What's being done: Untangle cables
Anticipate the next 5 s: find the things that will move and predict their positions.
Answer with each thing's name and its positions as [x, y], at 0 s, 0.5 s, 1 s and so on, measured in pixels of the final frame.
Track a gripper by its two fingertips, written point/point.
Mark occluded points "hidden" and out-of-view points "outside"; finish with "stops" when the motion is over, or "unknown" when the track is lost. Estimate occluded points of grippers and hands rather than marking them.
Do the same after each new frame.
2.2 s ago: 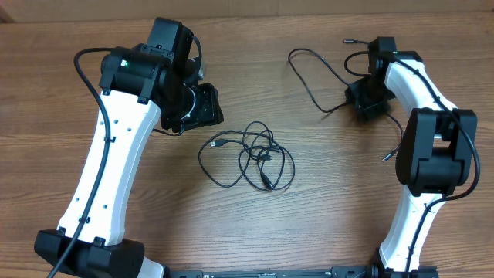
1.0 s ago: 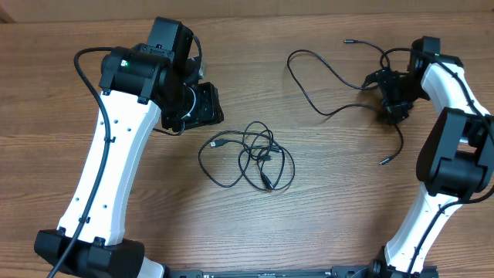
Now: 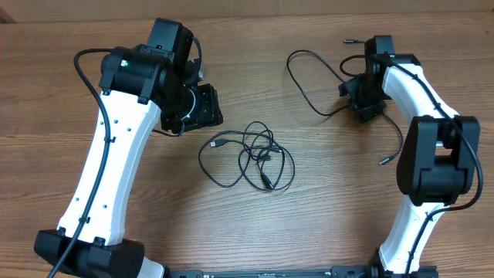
black cable with small silver plug: [348, 91] [350, 90] [363, 85] [396, 76] [401, 75] [401, 75] [401, 75] [413, 62] [422, 54] [420, 69] [421, 74]
robot's right gripper: [344, 99]/[357, 118] [350, 106]/[355, 113] [391, 98]/[391, 98] [489, 18]/outside [435, 62]/[456, 95] [391, 106]/[411, 135] [401, 111]/[401, 111] [471, 21]/[472, 22] [464, 38]/[464, 38] [440, 59]/[463, 86] [463, 67]/[484, 102]

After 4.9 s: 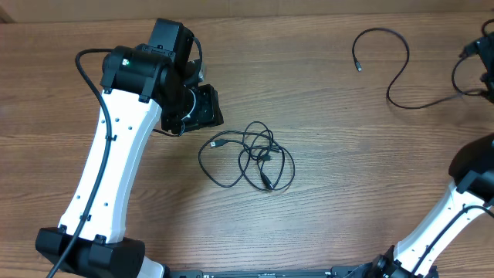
black cable with small silver plug: [422, 74] [418, 74] [413, 60] [413, 55] stops
robot's right gripper: [462, 59]/[482, 93] [428, 100]/[450, 127] [417, 81]/[417, 81] [441, 37]/[451, 69] outside [472, 67]/[478, 102] [465, 76]/[467, 87] [464, 53]/[464, 53] [466, 44]/[481, 74] [439, 77]/[456, 108] [402, 94]/[418, 112]

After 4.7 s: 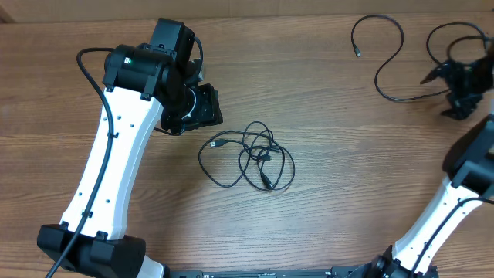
robot's left gripper: [200, 125]/[222, 120] [199, 125]/[222, 119] [199, 124]/[222, 119] [193, 126]/[228, 118] [189, 126]/[230, 116] [159, 157]/[206, 147] [144, 171]/[192, 158] [165, 167]/[207, 154] [179, 168]/[216, 156] [243, 154]/[268, 154] [260, 157]/[260, 157]
robot's right gripper: [423, 85]/[443, 112] [410, 91]/[414, 98] [415, 66]/[418, 72] [433, 56]/[451, 85] [462, 52]/[485, 90] [391, 66]/[431, 89] [312, 141]/[350, 150] [282, 144]/[315, 155] [276, 140]/[308, 152] [306, 134]/[336, 154] [320, 140]/[350, 159]

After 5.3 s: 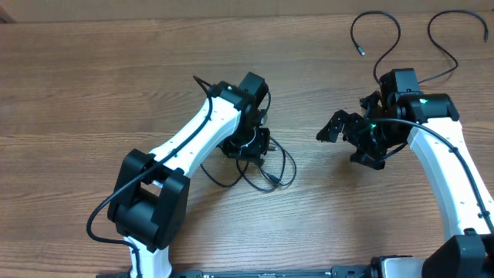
thin black USB cable: [266, 157] [272, 93] [256, 99] [230, 96] [223, 110] [228, 115] [239, 115] [250, 114] [253, 113] [270, 110] [287, 106]
robot's left gripper: [257, 161]/[257, 161] [266, 123]/[266, 123] [248, 124]/[249, 124] [240, 108]/[241, 108] [245, 95]/[245, 94] [260, 101]/[260, 100] [269, 102]/[270, 101] [278, 97]/[278, 96] [284, 103]/[284, 102] [292, 111]/[292, 110] [307, 117]/[307, 117]
robot's right gripper: [319, 139]/[350, 158] [318, 141]/[348, 158] [307, 145]/[332, 163] [290, 137]/[304, 155] [280, 134]/[288, 147] [278, 132]/[284, 144] [272, 129]/[281, 139] [253, 142]/[262, 147] [256, 135]/[267, 140] [267, 129]/[279, 137] [288, 129]/[302, 140]

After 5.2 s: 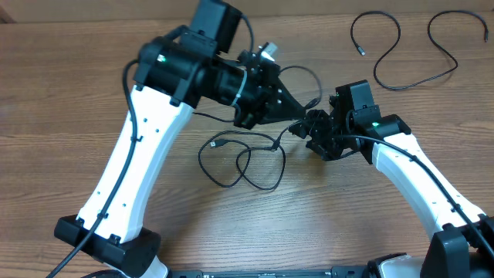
thin black USB cable: [293, 105] [246, 125] [259, 129] [269, 135] [276, 140] [263, 137] [240, 134] [232, 135] [238, 147] [245, 165] [238, 169]
robot's left gripper: [305, 113]/[305, 113] [264, 128]/[264, 128] [273, 141]/[273, 141] [287, 153]/[287, 153] [280, 151]/[280, 151] [238, 133]/[239, 133] [205, 137]/[205, 137] [215, 141]/[215, 141] [228, 150]/[228, 150] [238, 172]/[270, 176] [216, 160]/[268, 163]
robot's right gripper: [291, 131]/[306, 144] [295, 121]/[313, 137] [285, 111]/[300, 124] [292, 118]/[310, 132] [325, 137]/[347, 152] [328, 138]/[352, 155] [327, 142]/[351, 159] [321, 139]/[347, 158] [319, 137]/[346, 156] [318, 136]/[347, 157] [314, 134]/[343, 154]

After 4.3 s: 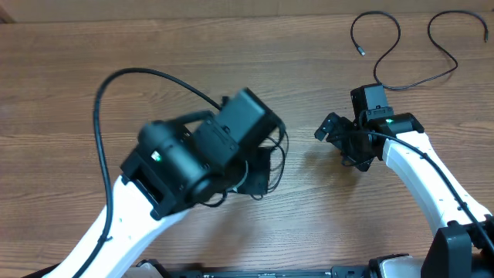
thin black USB cable: [248, 164] [241, 167] [235, 170] [235, 170] [235, 170] [235, 170] [236, 169] [243, 163] [284, 145] [356, 140] [362, 154]
robot's left gripper: [253, 173]/[254, 174] [229, 167]/[272, 173] [200, 151]/[252, 146] [198, 150]/[250, 144] [198, 156]/[248, 150] stops
robot's right gripper: [318, 136]/[347, 157] [318, 136]/[347, 157] [308, 132]/[334, 150] [301, 128]/[332, 141] [290, 132]/[309, 136] [286, 142]/[301, 144] [294, 144]/[294, 144] [303, 124]/[303, 124] [355, 82]/[355, 82] [478, 97]/[478, 97] outside

